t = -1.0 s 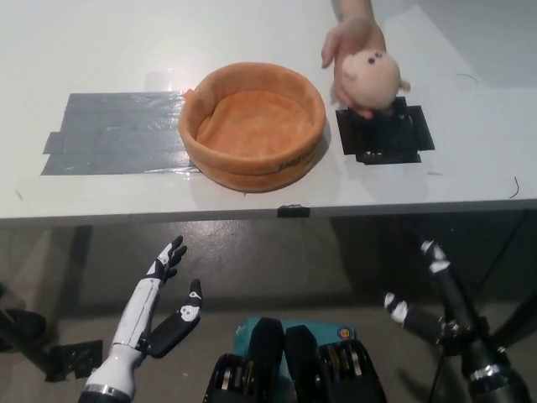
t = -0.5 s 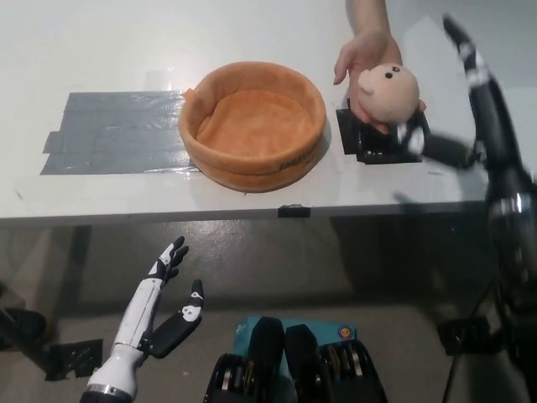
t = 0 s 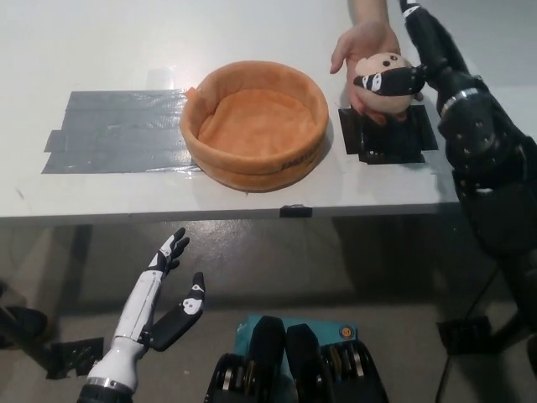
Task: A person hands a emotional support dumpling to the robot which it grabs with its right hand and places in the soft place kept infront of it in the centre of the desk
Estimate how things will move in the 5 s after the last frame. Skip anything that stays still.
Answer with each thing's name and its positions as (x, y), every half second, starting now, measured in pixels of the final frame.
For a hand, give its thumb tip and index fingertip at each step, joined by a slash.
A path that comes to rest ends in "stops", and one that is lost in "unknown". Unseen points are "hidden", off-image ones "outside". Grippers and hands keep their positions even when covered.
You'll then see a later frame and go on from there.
pale pink plush dumpling: (384, 83) (383, 74) (381, 75) (384, 87) (382, 68) (328, 18) (253, 49) (241, 97) (241, 123) stops
left robot hand: (199, 273)/(183, 228) (201, 269)/(184, 224) (201, 266)/(184, 221) (202, 264)/(184, 220) (202, 260)/(185, 216) (204, 259)/(185, 215) (206, 259)/(186, 215) (207, 258)/(188, 213) (210, 255)/(190, 210) (211, 245)/(190, 200) (209, 232)/(189, 186)
right robot hand: (355, 81)/(396, 0) (351, 97)/(376, 10) (356, 99)/(378, 25) (362, 86)/(394, 55) (358, 63)/(377, 40) (301, 5)/(324, 0) (230, 48)/(244, 19) (224, 82)/(244, 25) (237, 69)/(279, 0) (297, 101)/(361, 21) (388, 202)/(447, 124)
human hand: (333, 71)/(360, 113) (333, 65)/(357, 114) (333, 64)/(353, 112) (330, 70)/(352, 124) (330, 68)/(356, 118) outside outside outside outside outside outside

